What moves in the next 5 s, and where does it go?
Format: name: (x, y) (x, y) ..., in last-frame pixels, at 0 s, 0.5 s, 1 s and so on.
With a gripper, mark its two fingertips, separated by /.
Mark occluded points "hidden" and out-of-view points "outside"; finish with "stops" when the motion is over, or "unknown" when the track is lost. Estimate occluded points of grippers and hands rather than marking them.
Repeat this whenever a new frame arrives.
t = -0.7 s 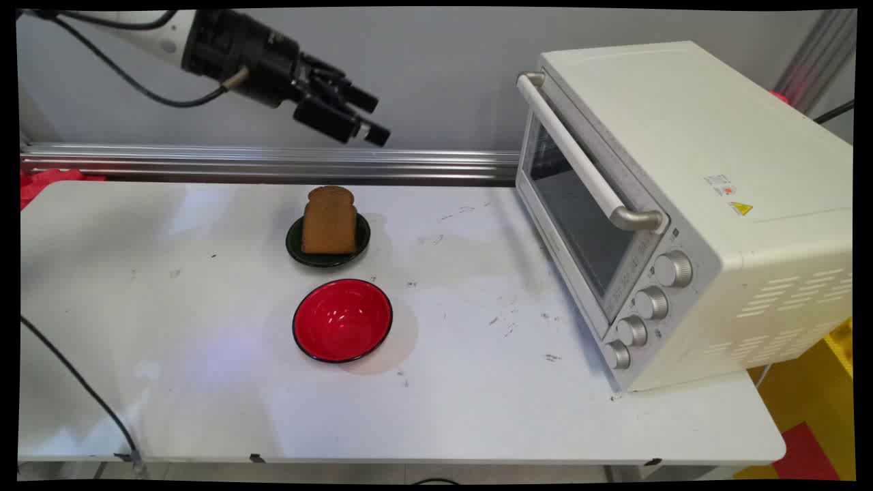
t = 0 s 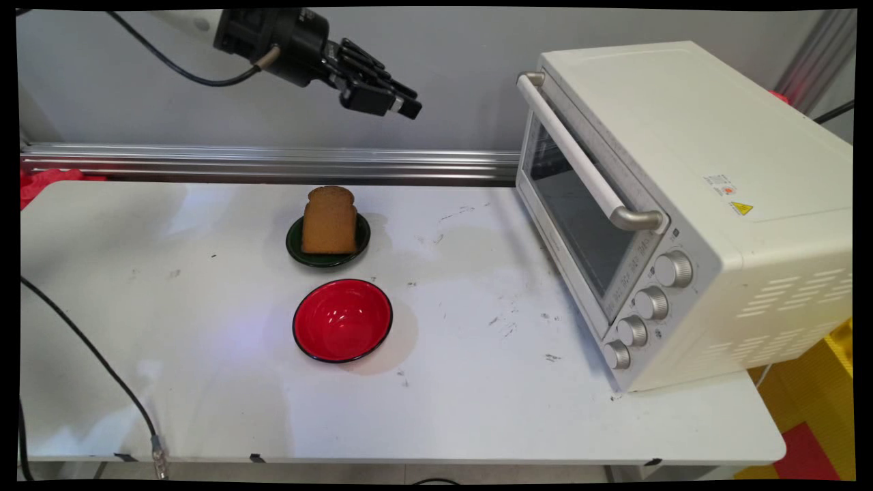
toaster oven glass door with handle: (582, 199) (582, 199) (582, 199) (582, 199) (582, 199) (582, 199) (582, 199) (582, 199) (581, 199) (572, 201) (555, 207)
black robot gripper: (419, 112)/(415, 95) (452, 102)/(449, 90) (485, 93)/(482, 85) (532, 76)/(529, 72) (563, 85)/(559, 80) (578, 105)/(574, 100) (583, 121)/(579, 116) (585, 133)/(581, 128) (582, 142)/(578, 136) (566, 153)/(562, 147) (538, 168)/(534, 163)

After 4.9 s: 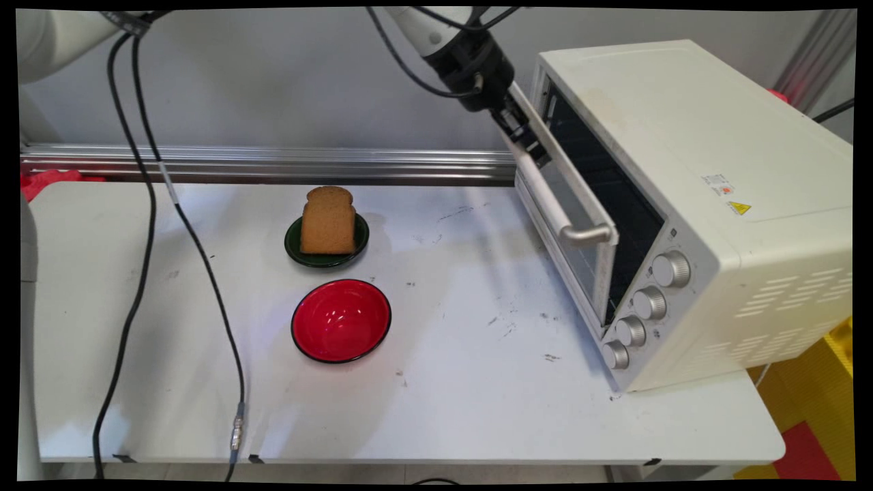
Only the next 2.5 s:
toaster oven glass door with handle: (559, 205) (543, 214) (527, 223) (512, 232) (503, 240) (499, 244)
black robot gripper: (546, 164)/(542, 158) (518, 182)/(514, 176) (490, 199)/(486, 193) (467, 216)/(463, 210) (456, 227)/(452, 220) (450, 235)/(446, 226)

